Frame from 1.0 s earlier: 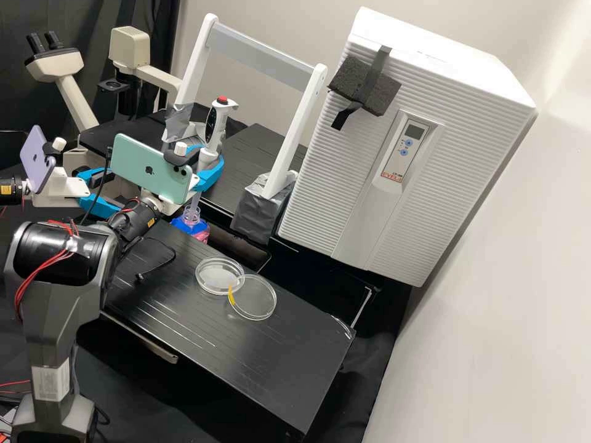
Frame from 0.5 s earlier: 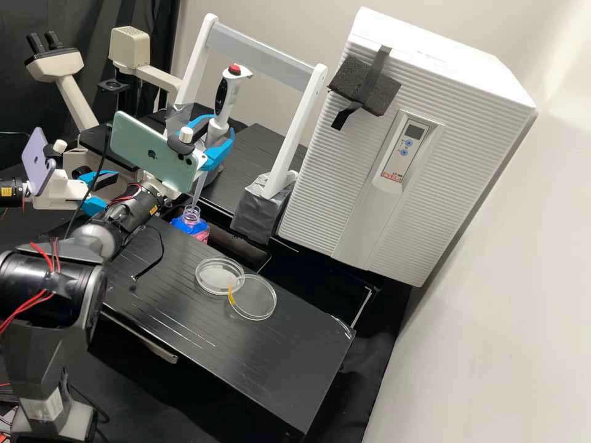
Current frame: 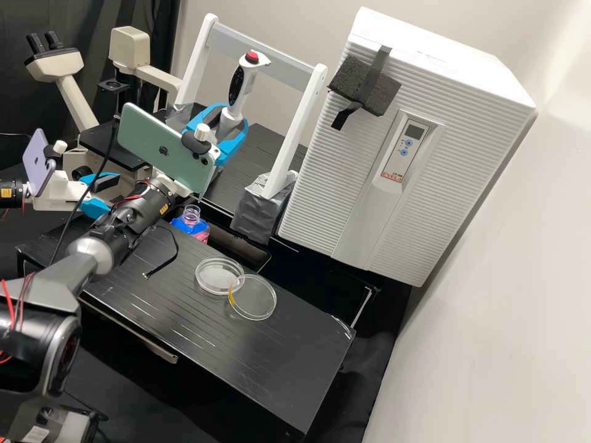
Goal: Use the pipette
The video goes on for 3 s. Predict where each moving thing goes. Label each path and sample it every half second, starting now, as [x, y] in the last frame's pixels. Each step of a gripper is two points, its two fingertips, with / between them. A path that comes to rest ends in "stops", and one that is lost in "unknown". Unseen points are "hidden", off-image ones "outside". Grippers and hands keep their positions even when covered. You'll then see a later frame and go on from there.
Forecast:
white pipette with red button: [229, 118] [239, 139] [249, 160] [254, 177] [247, 182] [246, 190] [249, 188]
robot's left gripper: [129, 217]/[110, 177] [129, 230]/[117, 187] [128, 241]/[126, 200] [122, 251]/[129, 206] stops
robot's right gripper: [243, 124]/[221, 109] [270, 156]/[248, 138] [274, 183]/[253, 164] [268, 185]/[245, 168] [261, 189]/[238, 171] [259, 194]/[237, 177] [263, 194]/[242, 177]

